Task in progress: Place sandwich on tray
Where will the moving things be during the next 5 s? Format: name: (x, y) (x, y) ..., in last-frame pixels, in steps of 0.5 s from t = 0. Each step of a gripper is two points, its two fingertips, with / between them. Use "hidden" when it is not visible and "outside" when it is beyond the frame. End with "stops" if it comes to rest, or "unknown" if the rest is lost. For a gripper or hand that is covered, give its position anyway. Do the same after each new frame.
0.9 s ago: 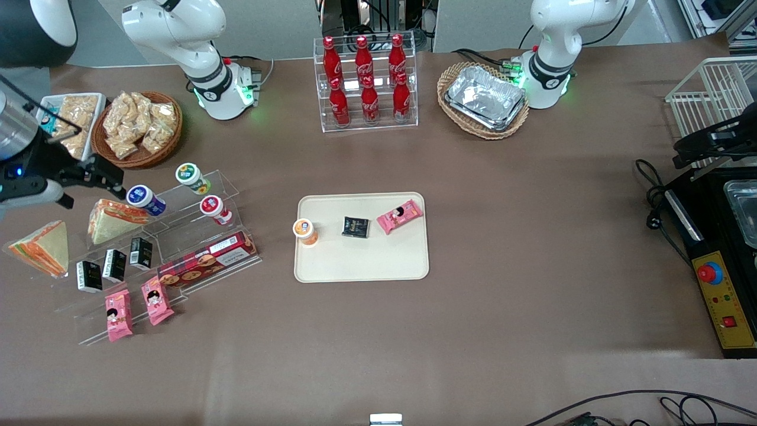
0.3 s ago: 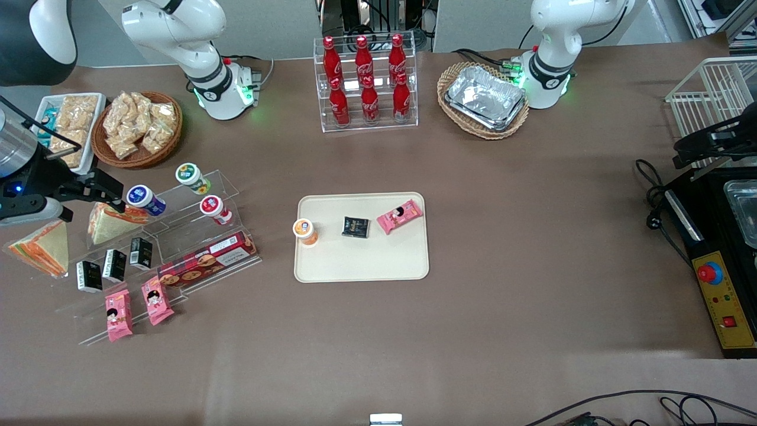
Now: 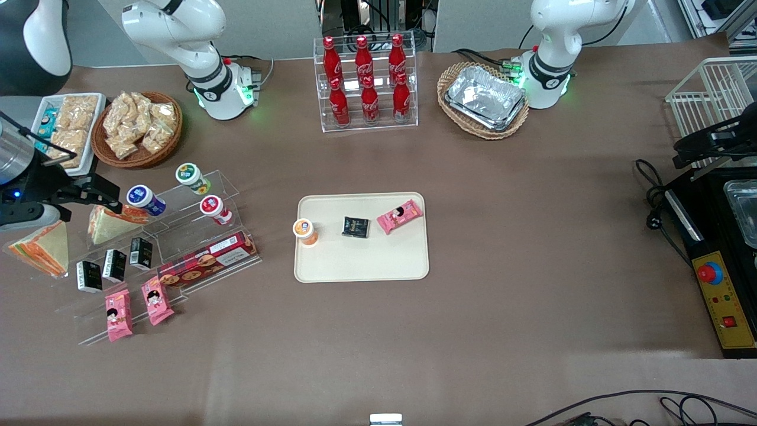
wrapped triangular sandwich: (41, 247) (41, 247) (41, 247) (41, 247) (41, 247) (40, 248) (47, 251) (108, 253) (222, 253) (286, 262) (336, 268)
gripper: (73, 217)/(120, 210) (5, 212)/(53, 202) outside outside/(25, 229) (21, 251)/(56, 240) (36, 248)/(58, 241) (10, 259)/(29, 251) (106, 251)/(116, 248) (244, 243)/(253, 246) (312, 254)/(317, 261) (333, 264)/(334, 272)

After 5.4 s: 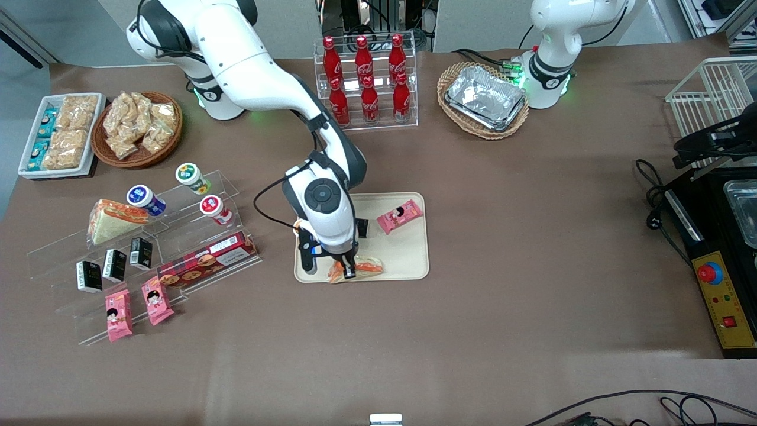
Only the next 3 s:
wrapped triangular sandwich: (355, 269) (365, 263) stops
gripper: (351, 264)/(352, 272) (363, 257)/(364, 265) (363, 255)/(365, 265) (360, 247)/(369, 274) (329, 238)/(345, 268) (216, 258)/(253, 271) (101, 245)/(148, 246)

